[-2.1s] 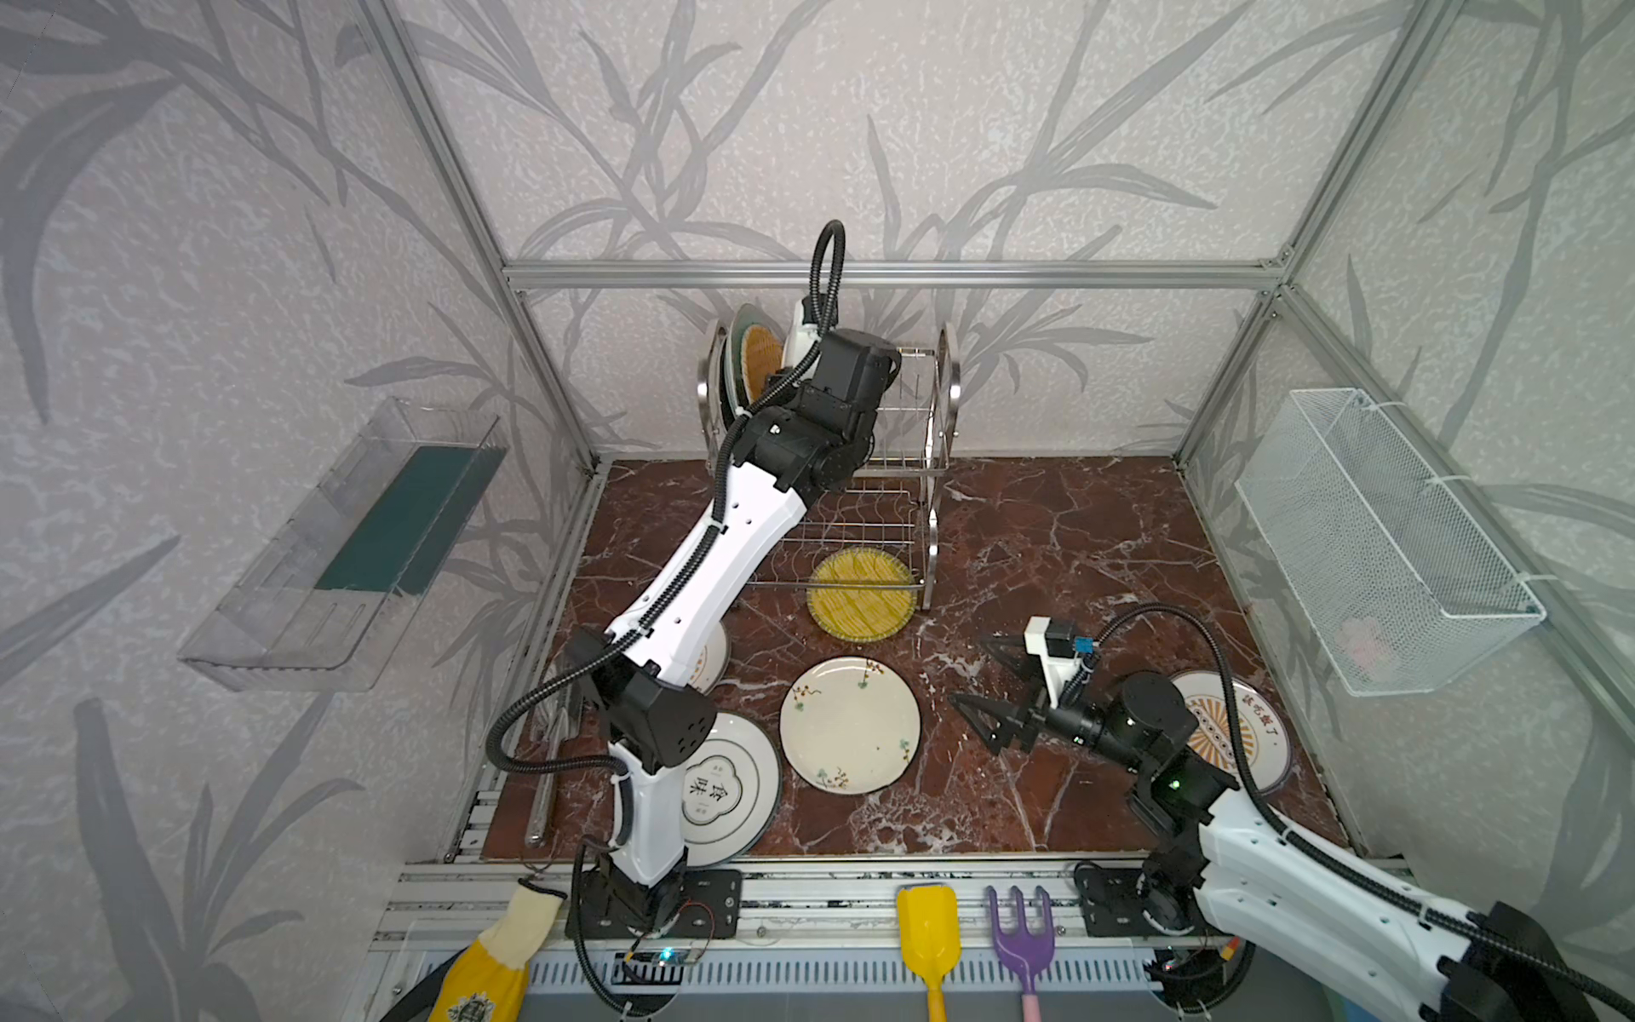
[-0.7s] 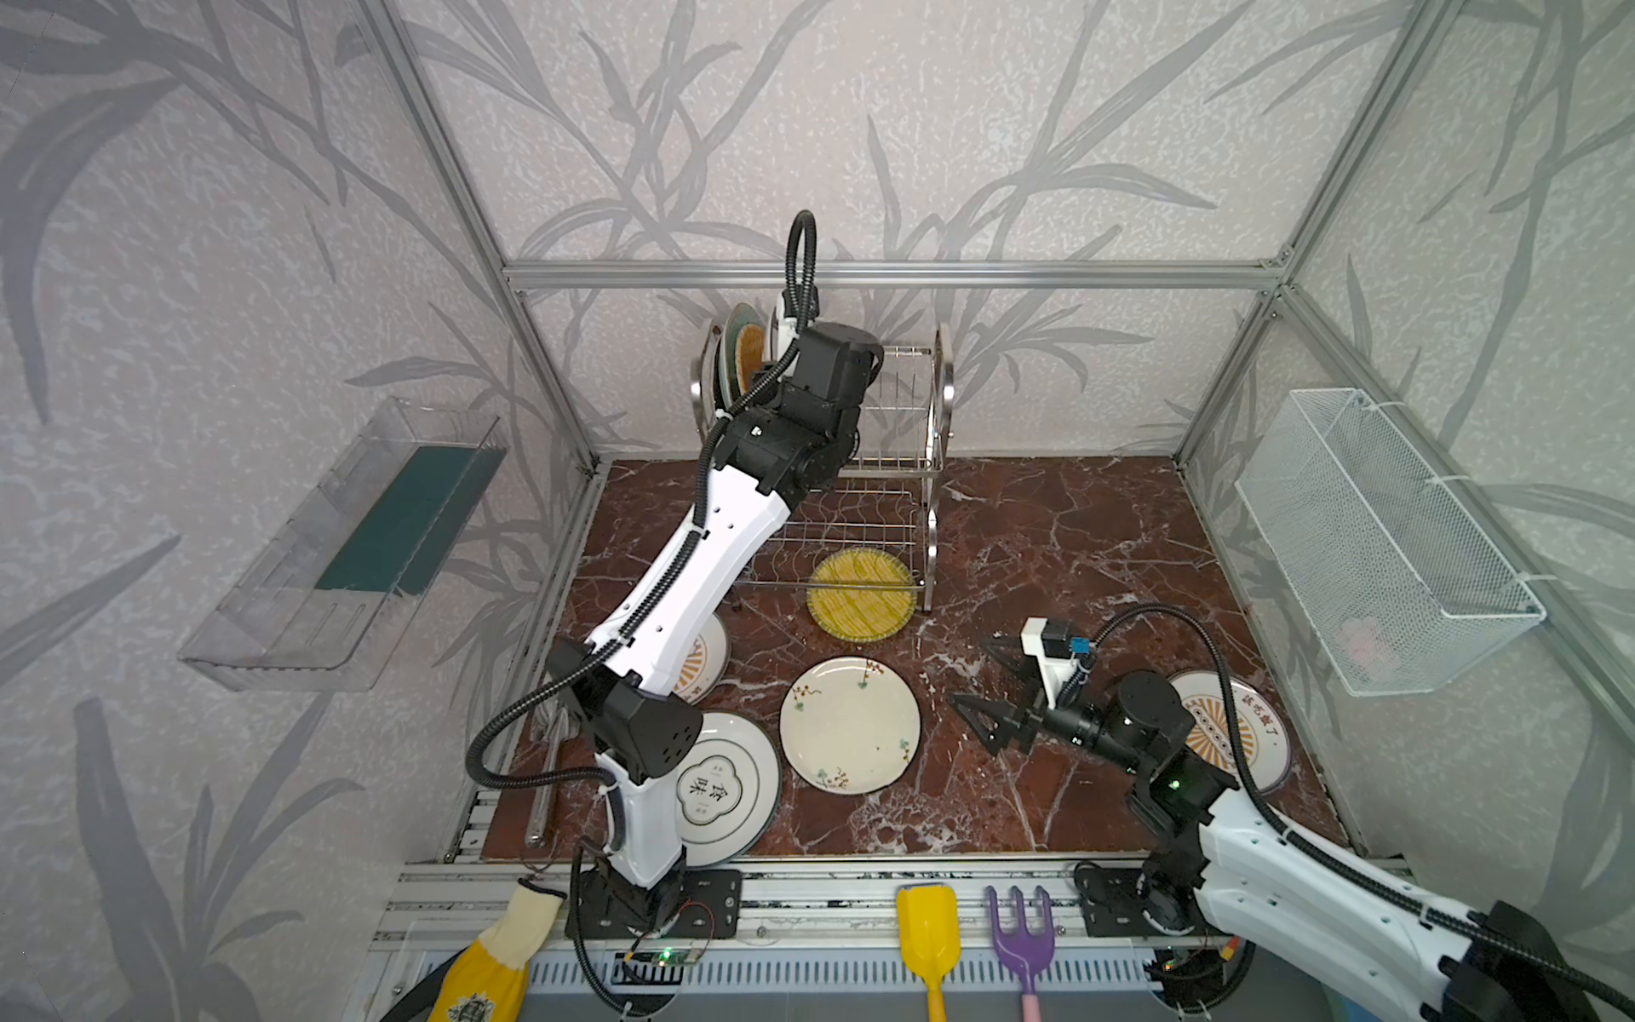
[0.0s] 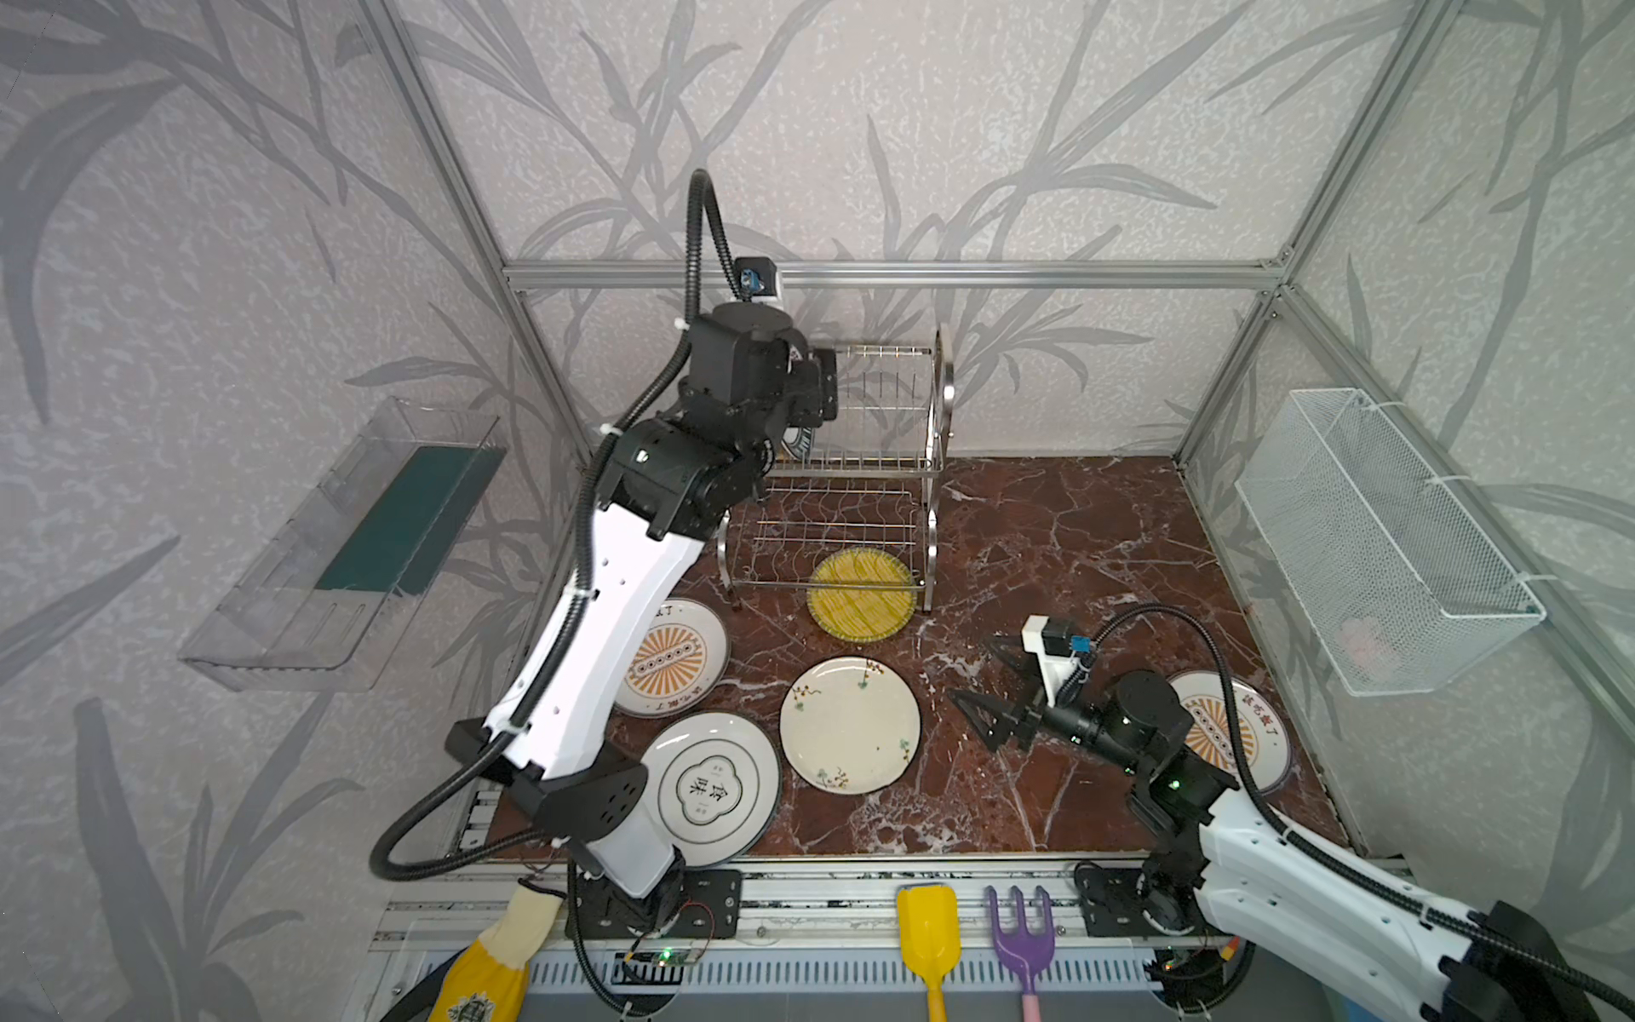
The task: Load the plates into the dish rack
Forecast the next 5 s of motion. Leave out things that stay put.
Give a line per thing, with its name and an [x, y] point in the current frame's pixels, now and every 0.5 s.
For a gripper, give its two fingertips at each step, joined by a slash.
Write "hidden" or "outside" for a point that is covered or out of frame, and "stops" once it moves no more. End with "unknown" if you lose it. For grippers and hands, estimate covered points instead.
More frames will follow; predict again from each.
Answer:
white plate with orange sunburst: [1226, 731] [1226, 731] [1226, 731] [1226, 731] [1223, 731] [1221, 730] [1219, 723] [1198, 703] [1144, 673] [1079, 642] [1023, 619]
robot's left gripper: [751, 354]/[826, 355] [760, 547]/[828, 572] [783, 681]/[836, 694] [791, 671]/[835, 674] [793, 669]/[835, 673] [793, 670]/[835, 672] [791, 669]/[834, 670] [789, 667]/[832, 667] [787, 663]/[828, 658] [815, 674]/[848, 658] [905, 682]/[941, 667]
robot's right gripper: [948, 692]/[980, 641] [950, 683]/[985, 638] [1023, 633]/[1070, 640] [1174, 690]/[1225, 756] [1215, 738]/[1238, 819] [1207, 745]/[1220, 808] [1203, 756]/[1208, 789] [1199, 756]/[1201, 766] [1168, 713]/[1169, 717] [1103, 668]/[1105, 672] [1065, 657]/[1066, 660]

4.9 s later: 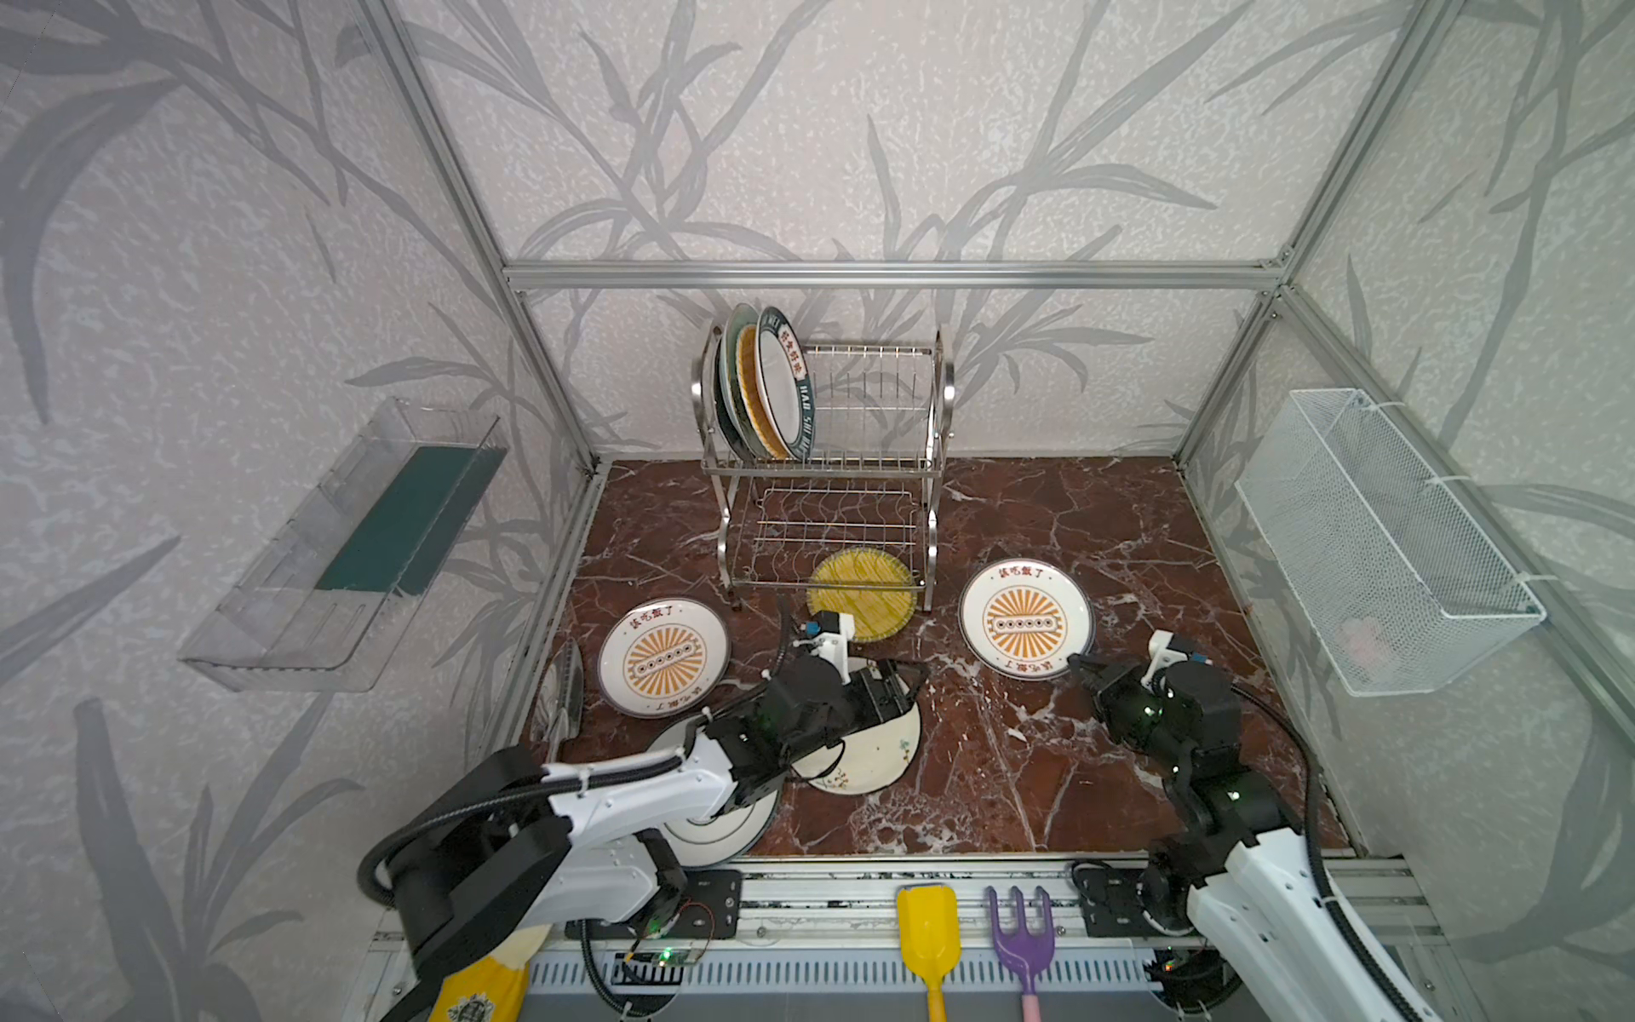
white plate with orange sunburst: [1027, 618] [1009, 621] [1004, 618] [1004, 616] [983, 616] [917, 593] [852, 495] [813, 354] [813, 345] hidden hidden
robot's left gripper: [887, 682]/[925, 667] [954, 663]/[978, 649] [955, 649]/[975, 632] [965, 639]/[971, 632] [952, 640]/[954, 638] [874, 617]/[876, 617] [804, 522]/[808, 522] [782, 376]/[786, 375] [787, 349]/[791, 349] stops
robot's right gripper: [1070, 657]/[1072, 661] [1054, 660]/[1055, 663] [1050, 659]/[1051, 663] [1050, 658]/[1051, 661] [1042, 634]/[1068, 674] [998, 616]/[1033, 599] [1003, 682]/[1032, 617] [1006, 694]/[1041, 623] [1005, 692]/[1040, 622] [993, 693]/[1025, 625] [991, 695]/[1023, 627]

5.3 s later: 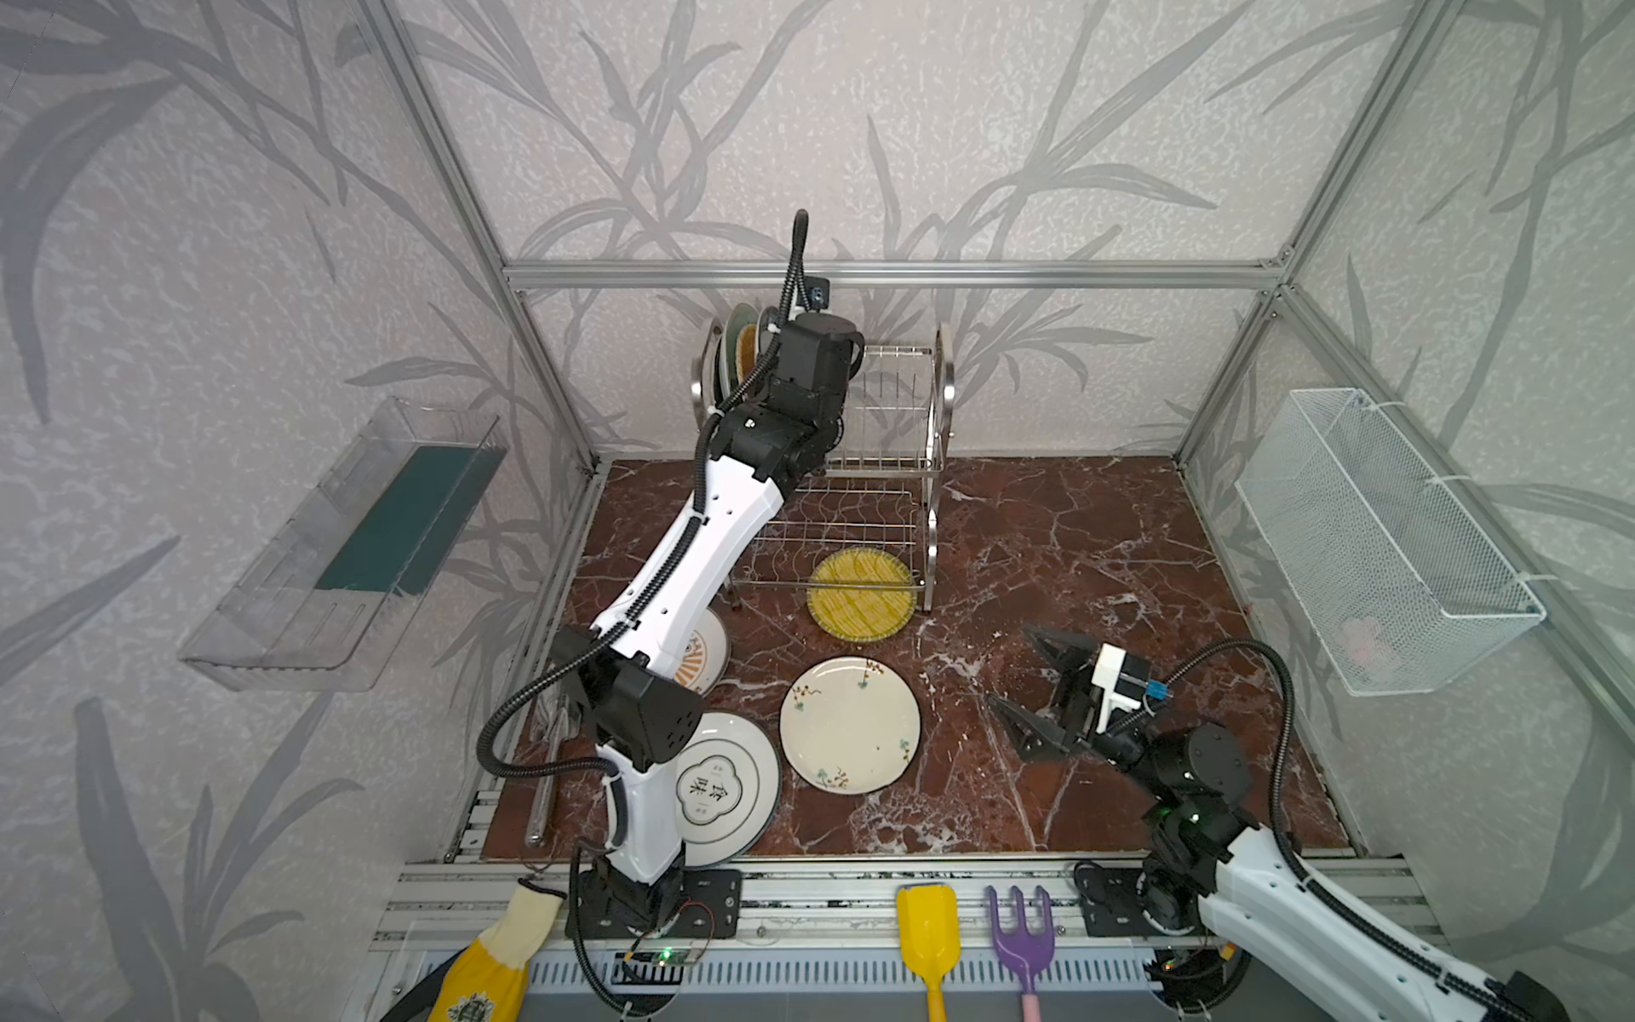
robot's left gripper: [791, 353]/[794, 354] [793, 367]/[796, 368] [803, 366]/[806, 366] [801, 364]/[805, 364] [797, 362]/[800, 362] [804, 370]/[807, 370] [806, 375]/[811, 375] [803, 392]/[815, 392] [788, 382]/[808, 382] [778, 369]/[824, 369] [766, 391]/[838, 392]
robot's right gripper: [988, 694]/[1020, 628] [984, 693]/[1016, 629] [981, 691]/[1013, 629] [978, 689]/[1011, 630] [978, 687]/[1011, 628] [977, 687]/[1010, 628] [977, 686]/[1010, 628] [976, 686]/[1010, 629] [976, 686]/[1010, 629] [976, 679]/[1012, 625] [974, 658]/[1016, 621]

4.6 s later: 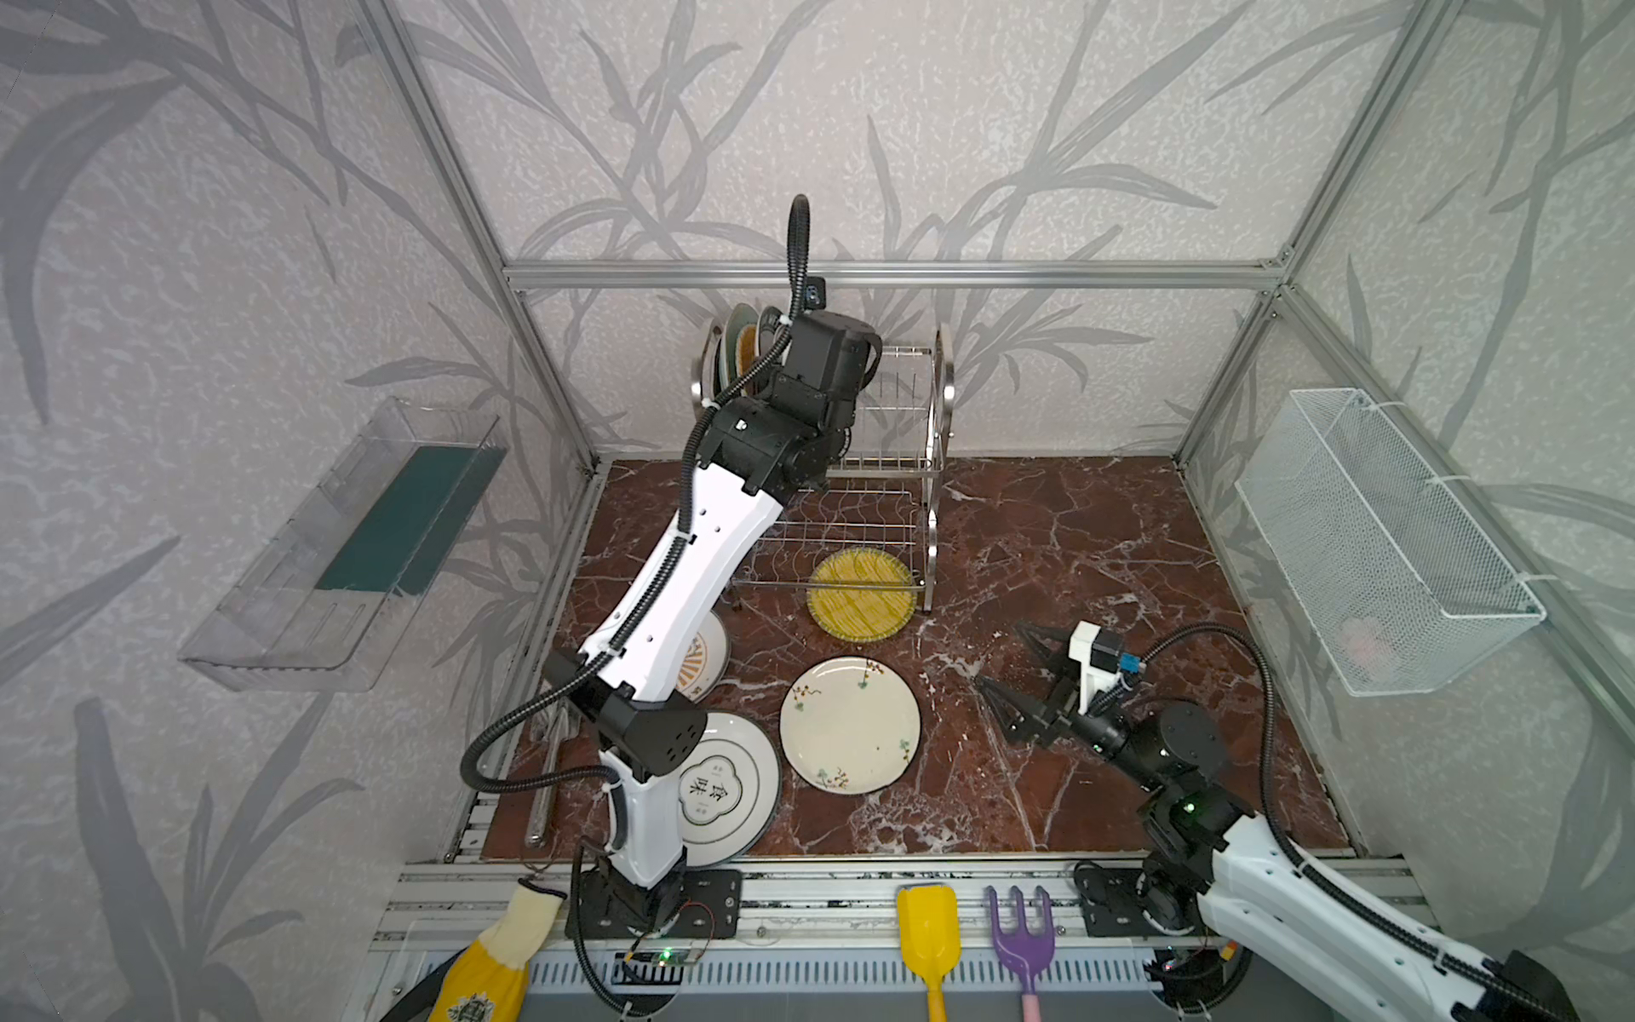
cream floral plate: [848, 726] [848, 726] [848, 726] [848, 726] [848, 726] [848, 726] [848, 725] [870, 712] [906, 690] [933, 666] [935, 663]
robot's left gripper: [773, 367]/[827, 367] [767, 416]/[838, 418] [732, 616]/[794, 627] [744, 675]/[785, 652] [752, 653]/[782, 631] [754, 647]/[780, 626] [753, 648]/[779, 626] [747, 646]/[773, 624] [774, 666]/[802, 645] [846, 697]/[877, 679] [873, 686]/[891, 672]
robot's right gripper: [977, 676]/[1013, 624] [973, 654]/[1016, 618] [959, 657]/[1005, 632] [947, 690]/[990, 681] [901, 712]/[933, 709] [889, 706]/[907, 707] [899, 710]/[906, 711] [924, 695]/[928, 697] [974, 672]/[977, 674] [997, 660]/[999, 663] [997, 660]/[1000, 663]

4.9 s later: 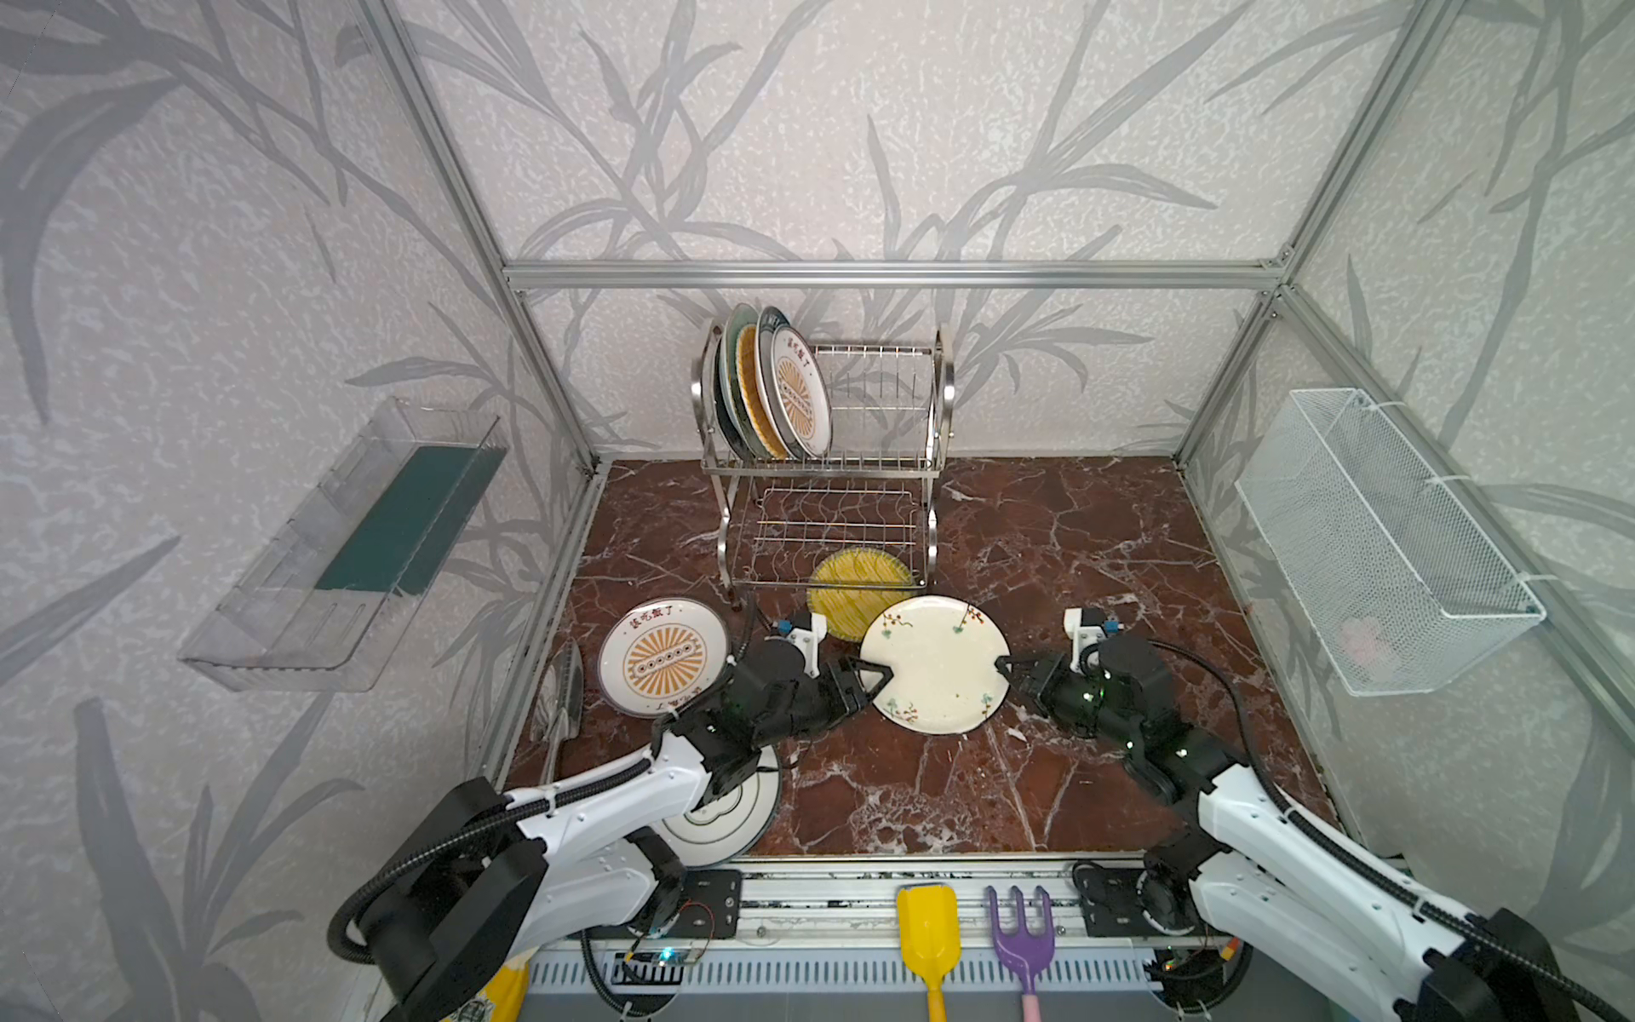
cream floral plate: [935, 664] [935, 657] [871, 659] [865, 496] [863, 345] hidden hidden hidden hidden hidden [831, 380]
robot's left gripper: [872, 688]/[891, 674] [889, 669]/[891, 667] [822, 661]/[824, 660] [812, 498]/[816, 498] [817, 365]/[822, 365] [783, 315]/[788, 315] [809, 344]/[813, 344] [804, 338]/[808, 338] [807, 350]/[811, 350] [811, 353]/[815, 353] [821, 366]/[825, 366]
robot's right gripper: [997, 660]/[1000, 663] [997, 656]/[1000, 660] [989, 592]/[1026, 606] [968, 638]/[1009, 627] [948, 653]/[990, 625] [941, 657]/[982, 628] stops

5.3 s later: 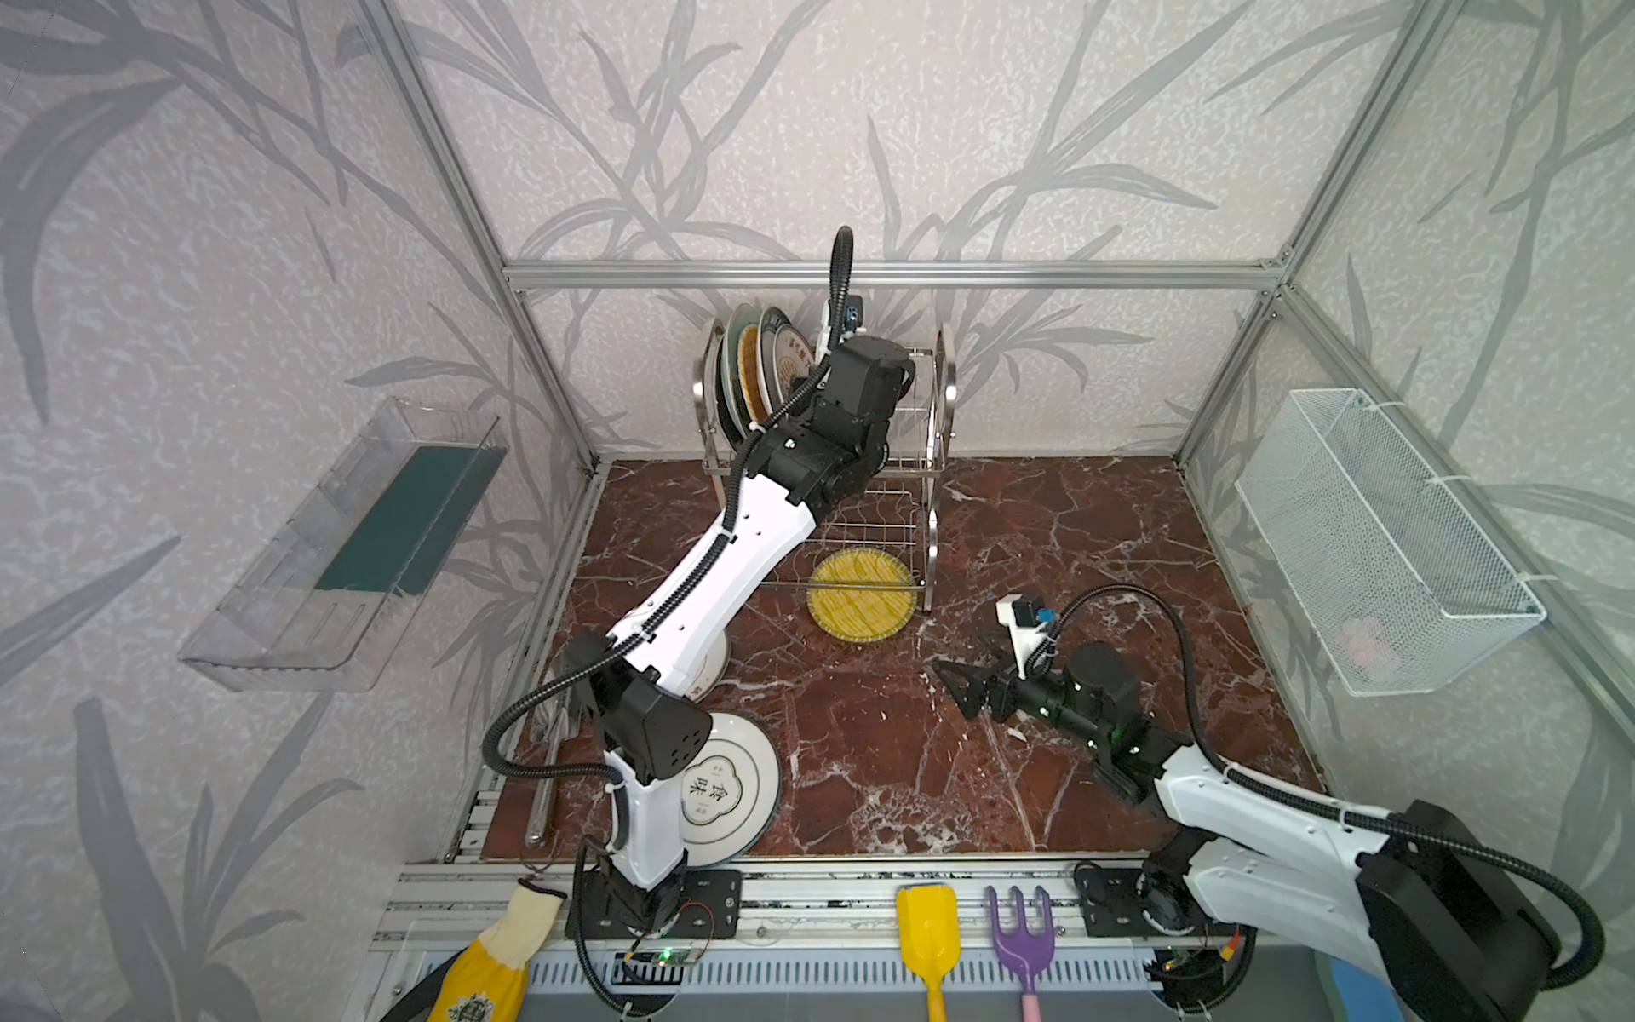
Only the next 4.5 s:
robot's left gripper: [818, 369]/[829, 369] [809, 364]/[832, 364] [795, 349]/[833, 349] [747, 441]/[831, 442] [729, 630]/[794, 640] [729, 646]/[776, 628] stops
robot's right gripper: [934, 665]/[975, 635] [934, 665]/[975, 635] [935, 665]/[978, 636] [941, 652]/[986, 630] [949, 643]/[997, 642] [909, 656]/[944, 674] [884, 627]/[903, 648] [882, 613]/[891, 633] stops

